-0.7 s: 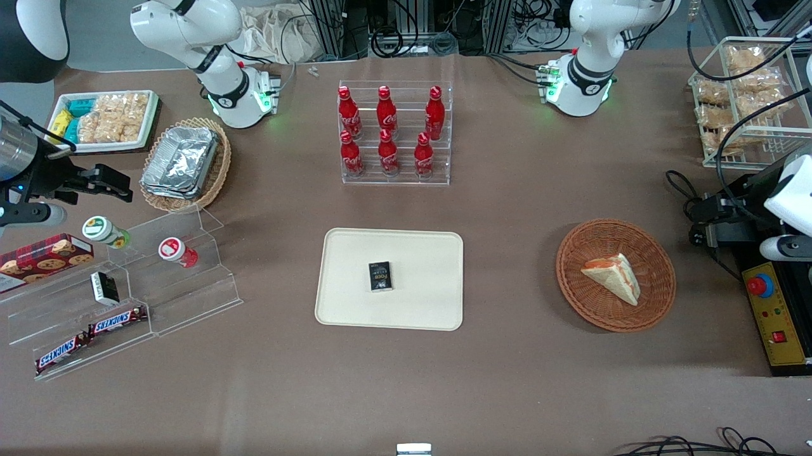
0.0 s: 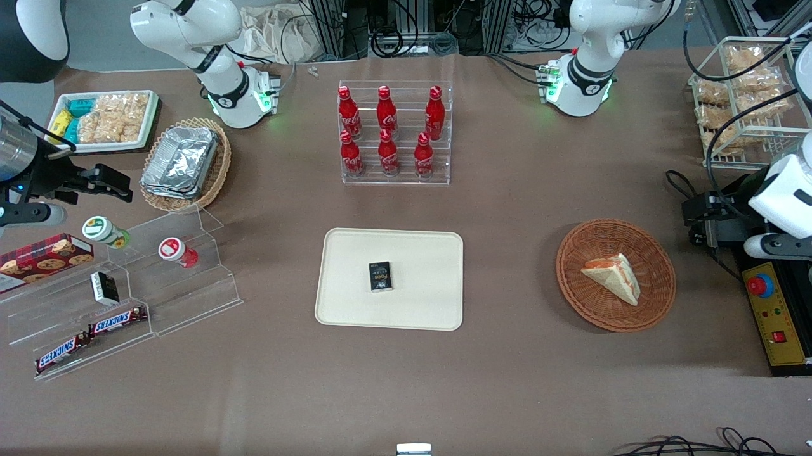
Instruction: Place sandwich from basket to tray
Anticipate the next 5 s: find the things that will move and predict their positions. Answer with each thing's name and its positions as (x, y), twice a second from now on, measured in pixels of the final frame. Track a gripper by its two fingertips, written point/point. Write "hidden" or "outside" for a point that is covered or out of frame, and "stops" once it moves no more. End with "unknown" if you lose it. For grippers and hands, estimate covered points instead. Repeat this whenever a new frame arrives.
triangular sandwich: (614, 276) (614, 276) (614, 276) (614, 276) (614, 276) (625, 262) (636, 248) (582, 247) (525, 248) (476, 257) (452, 274)
gripper: (686, 230)/(741, 231) (655, 253)/(700, 243) (624, 274)/(657, 254) (619, 288)/(642, 264) (610, 286)/(630, 263) (622, 267)/(630, 258) (639, 244)/(646, 239) (618, 234)/(626, 232) (537, 228)/(545, 229) (470, 242)/(477, 243) (446, 261)/(452, 262)

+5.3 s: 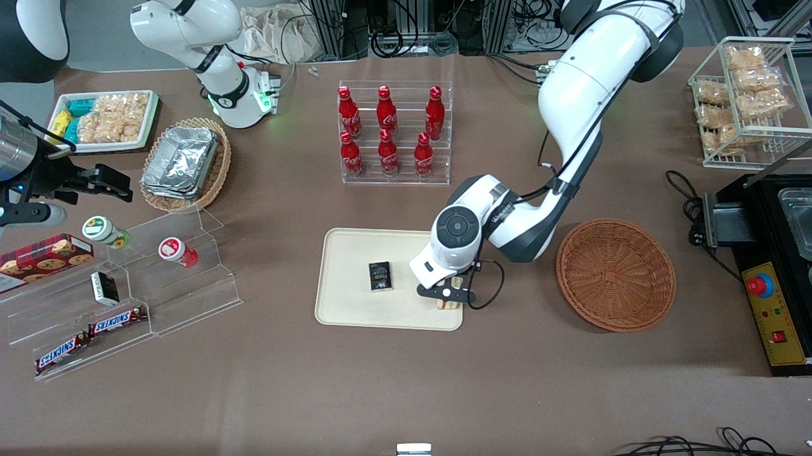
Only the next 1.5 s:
gripper: (446, 272)/(452, 272) (437, 270)/(459, 273) (493, 248)/(537, 249) (617, 232)/(671, 225)

